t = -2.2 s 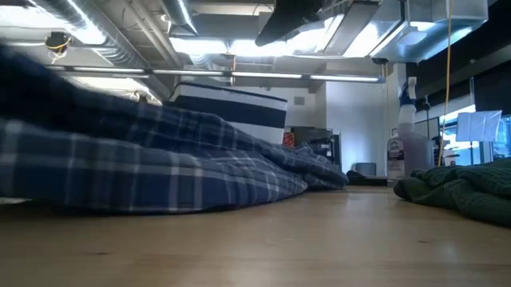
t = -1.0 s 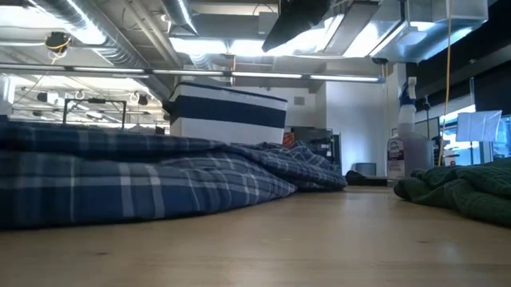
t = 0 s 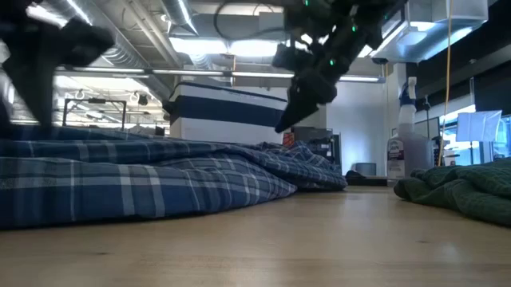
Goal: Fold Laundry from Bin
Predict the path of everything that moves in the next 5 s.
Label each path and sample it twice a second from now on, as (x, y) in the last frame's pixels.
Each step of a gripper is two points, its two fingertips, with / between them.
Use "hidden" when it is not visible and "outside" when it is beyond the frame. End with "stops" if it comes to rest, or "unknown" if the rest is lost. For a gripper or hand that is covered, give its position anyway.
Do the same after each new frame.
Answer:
blue plaid garment: (136, 177) (136, 176) (136, 176) (137, 175) (164, 174) (198, 171) (197, 171) (198, 171) (203, 172) stops
robot's left gripper: (42, 128)/(7, 130) outside (23, 64)/(23, 64) (101, 136)/(101, 136) outside (43, 181)/(43, 181) (98, 128)/(98, 128) (70, 152)/(70, 152) outside (17, 109)/(17, 109) (123, 136)/(123, 136)
robot's right gripper: (275, 126)/(275, 126) (285, 150)/(285, 149) (273, 140)/(273, 140) (283, 157)/(283, 157) (347, 182)/(347, 182) (343, 153)/(343, 153) (305, 128)/(305, 128) (301, 167)/(302, 167) (348, 165)/(348, 165) (345, 130)/(345, 130) (314, 143)/(314, 143)

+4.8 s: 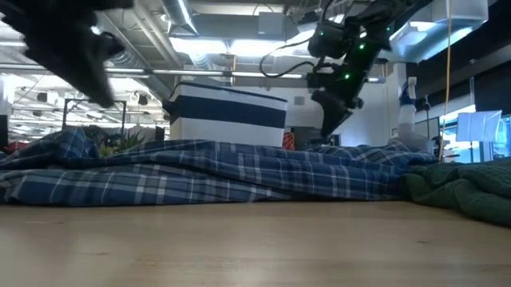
blue plaid garment: (204, 172) (209, 175) (177, 166) (177, 167) (177, 167) (172, 175) (164, 178) stops
dark green garment: (469, 189) (469, 189) (458, 187) stops
robot's left gripper: (110, 105)/(110, 105) (61, 184)/(61, 184) outside (39, 139)/(39, 139) outside outside outside outside outside outside (1, 180)/outside
robot's right gripper: (321, 131)/(321, 131) (328, 167)/(328, 167) (355, 164)/(355, 164) (336, 114)/(336, 114) (319, 125)/(319, 125) (334, 184)/(334, 184) (313, 170)/(313, 170) (286, 126)/(286, 126) (251, 86)/(251, 86) stops

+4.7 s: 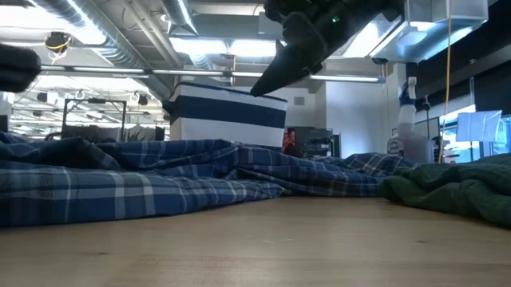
robot's left gripper: outside (28, 178)/outside (6, 161)/(6, 161) (20, 107)/outside (30, 112)/outside (73, 155)/(28, 165) (87, 147)/(86, 147) (111, 111)/(111, 111) (106, 78)/(106, 78) (56, 59)/(56, 59) (19, 94)/(19, 94)
robot's right gripper: (251, 86)/(251, 86) (249, 85)/(249, 85) (249, 85)/(249, 85) (248, 83)/(248, 83) (247, 82)/(247, 82) (229, 103)/(229, 103) (207, 77)/(206, 80) (200, 64)/(201, 69) (172, 70)/(174, 71) (98, 97)/(104, 85) (105, 126)/(107, 104)

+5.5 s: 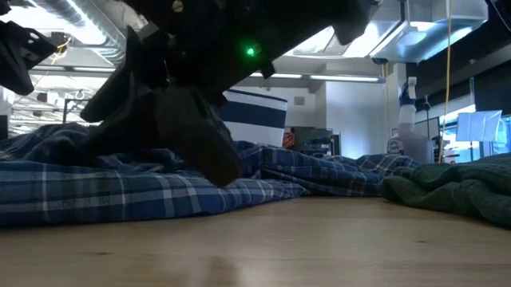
blue plaid garment: (160, 175) (160, 175) (160, 175) (144, 162) (150, 166) (151, 166) (152, 168) (153, 169) (153, 169) stops
robot's left gripper: (21, 90)/(21, 90) (22, 91)/(22, 91) (34, 88)/(34, 88) (30, 71)/(30, 71) (29, 36)/(29, 36) (60, 52)/(25, 43) (99, 97)/(79, 106) (97, 108)/(84, 122) (97, 112)/(89, 126) (100, 104)/(94, 113) (93, 107)/(93, 108)
robot's right gripper: (84, 129)/(87, 101) (84, 128)/(88, 100) (74, 145)/(81, 122) (80, 60)/(81, 60) (101, 77)/(102, 77) (108, 85)/(109, 85) (116, 93)/(116, 93) (123, 98)/(124, 98) (125, 101)/(126, 101) (132, 108)/(132, 108) (134, 111)/(134, 111)

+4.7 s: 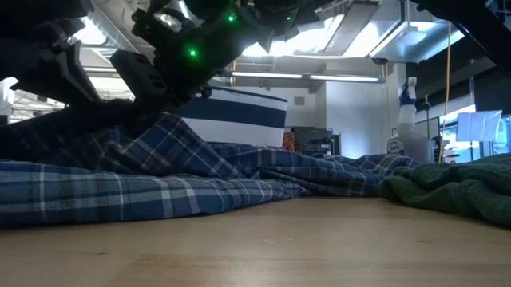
blue plaid garment: (152, 168) (148, 167) (128, 147) (126, 143) (123, 145) (133, 159) (142, 173) (150, 184) (150, 184) (150, 185) (152, 197)
robot's left gripper: (98, 106)/(95, 110) (76, 94)/(76, 94) outside outside outside outside outside outside outside outside outside
robot's right gripper: (131, 108)/(131, 108) (124, 90)/(124, 90) outside outside outside outside (151, 80)/(148, 85) (258, 124)/(255, 119) (306, 115)/(306, 115) (365, 172)/(365, 172) (337, 174)/(337, 174)

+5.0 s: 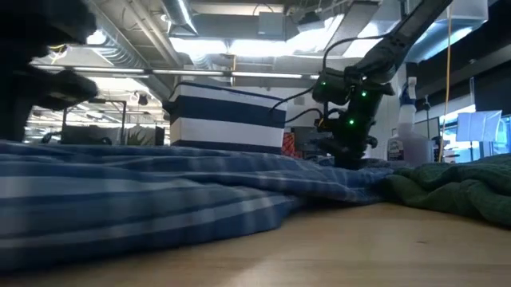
robot's left gripper: (1, 163)/(1, 163) (38, 114)/(36, 114) outside outside outside outside outside outside outside outside outside
robot's right gripper: (336, 173)/(336, 173) (309, 138)/(309, 138) (310, 113)/(310, 113) (318, 114)/(321, 112) (318, 114)/(321, 112) (316, 114)/(319, 112) (312, 112)/(315, 110) (310, 111)/(313, 110) (304, 108)/(307, 107) (302, 108)/(305, 108) (275, 55)/(278, 57)

